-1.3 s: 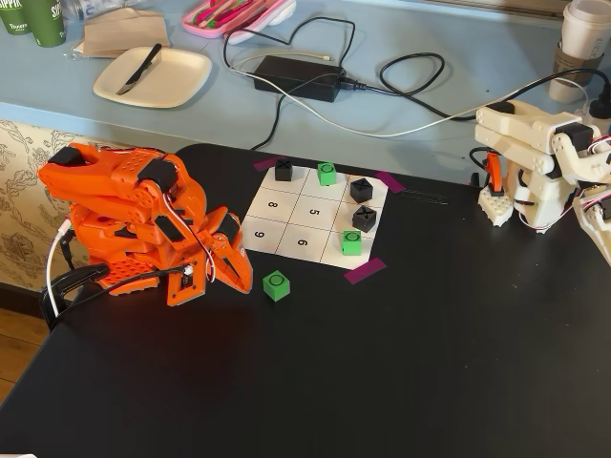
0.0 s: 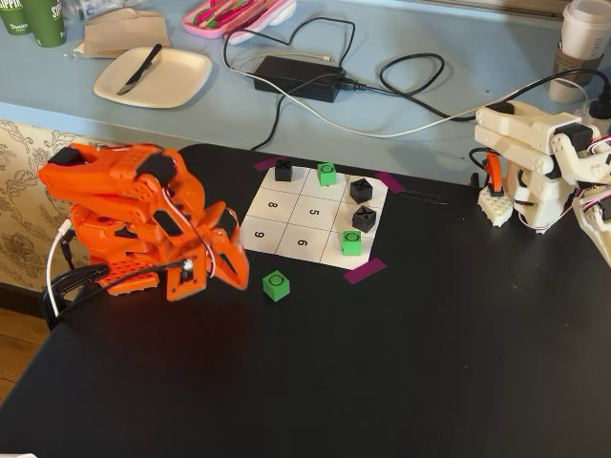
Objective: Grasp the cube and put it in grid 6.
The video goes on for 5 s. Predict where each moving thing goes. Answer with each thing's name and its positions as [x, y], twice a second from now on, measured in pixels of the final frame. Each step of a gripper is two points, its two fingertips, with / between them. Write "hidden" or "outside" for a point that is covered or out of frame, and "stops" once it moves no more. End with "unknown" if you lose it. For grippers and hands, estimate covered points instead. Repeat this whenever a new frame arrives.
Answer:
orange gripper: [243, 290]/[246, 286] [242, 248]/[246, 243] [261, 246]/[267, 240] [253, 246]/[268, 236] [245, 245]/[268, 231] [252, 263]/[283, 241] [260, 273]/[290, 252] [265, 280]/[295, 259] [265, 283]/[296, 263] [263, 290]/[293, 271] [263, 292]/[289, 277]

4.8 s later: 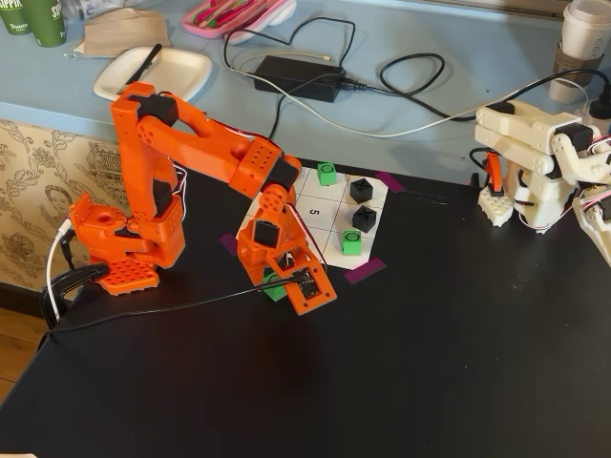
green cube with circle mark: [276, 285] [276, 286] [283, 265] [290, 245] [295, 229] [292, 233] [289, 238] stops
orange gripper: [263, 292]/[291, 274] [264, 293]/[285, 281] [271, 273]/[293, 260] [278, 253]/[300, 240] [284, 236]/[306, 222] [285, 231]/[309, 217] [286, 227]/[313, 211] [278, 231]/[296, 218] [258, 270]/[263, 264] [243, 287]/[248, 282] [247, 287]/[251, 283]

